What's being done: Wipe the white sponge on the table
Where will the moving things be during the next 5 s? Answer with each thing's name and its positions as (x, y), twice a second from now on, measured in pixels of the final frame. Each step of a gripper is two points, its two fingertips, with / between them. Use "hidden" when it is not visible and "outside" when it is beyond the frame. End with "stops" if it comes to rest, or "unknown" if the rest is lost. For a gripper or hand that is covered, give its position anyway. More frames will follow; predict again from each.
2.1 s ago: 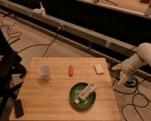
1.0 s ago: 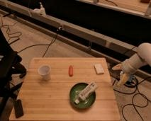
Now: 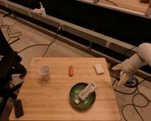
robot's right gripper: (118, 86)/(114, 71) (117, 78)/(114, 64) (110, 74)/(111, 63) (107, 70)/(112, 59) (109, 70)/(115, 59) (107, 72)/(113, 62) (101, 74)/(107, 64) (101, 74)/(106, 64) (101, 74)/(107, 65) (98, 74)/(105, 66) (97, 74)/(104, 66)

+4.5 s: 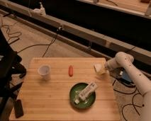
white sponge: (99, 69) (99, 68) (99, 68) (99, 68) (98, 68) (100, 69) (104, 69) (102, 69) (96, 71) (101, 73) (103, 70)
robot's right gripper: (98, 74)/(105, 66) (97, 74)/(104, 66) (97, 74)/(105, 67) (99, 73)/(102, 69) (100, 72)/(101, 72) (101, 74)/(102, 74) (108, 73)/(108, 73) (103, 72)/(103, 72) (98, 74)/(98, 74) (103, 77)/(104, 76) (107, 73)/(107, 72)

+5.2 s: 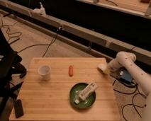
white sponge: (103, 68) (97, 69) (94, 75) (95, 74) (95, 72) (95, 71) (97, 75) (103, 76) (103, 72) (97, 71) (97, 75)
robot's right gripper: (106, 72)/(106, 71) (99, 73)/(99, 72) (98, 78)/(98, 78) (106, 80)/(107, 79) (107, 74)/(107, 73) (98, 74)/(99, 73) (100, 79)/(100, 78) (109, 80)/(109, 79) (106, 75)/(107, 75) (99, 74)/(99, 73) (100, 78)/(100, 78)

